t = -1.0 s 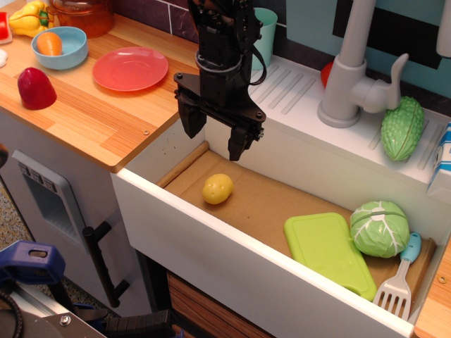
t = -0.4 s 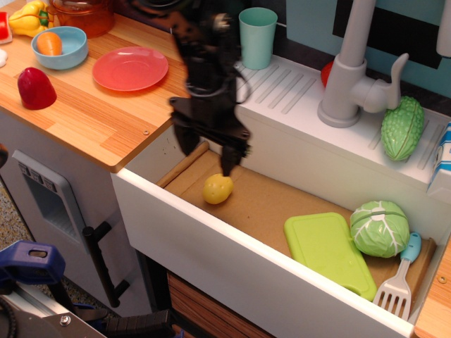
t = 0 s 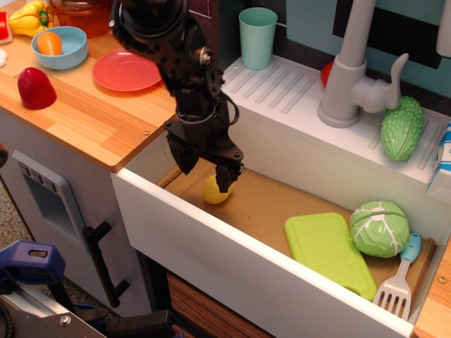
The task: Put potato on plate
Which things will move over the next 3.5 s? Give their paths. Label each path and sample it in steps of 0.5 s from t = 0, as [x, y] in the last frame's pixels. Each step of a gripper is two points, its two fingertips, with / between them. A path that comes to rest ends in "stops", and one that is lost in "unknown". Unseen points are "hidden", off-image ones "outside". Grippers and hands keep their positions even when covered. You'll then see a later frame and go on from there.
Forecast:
yellow potato: [218, 189] [218, 189] [218, 189] [209, 175] [197, 151] [149, 86] [123, 38] [113, 39]
black robot gripper: [186, 174]/[223, 192] [187, 181]/[223, 198] [188, 188]/[223, 204] [186, 180]/[218, 194] [176, 160]/[206, 173] [130, 90]/[157, 106] [108, 43]/[131, 58] [98, 46]/[117, 59]

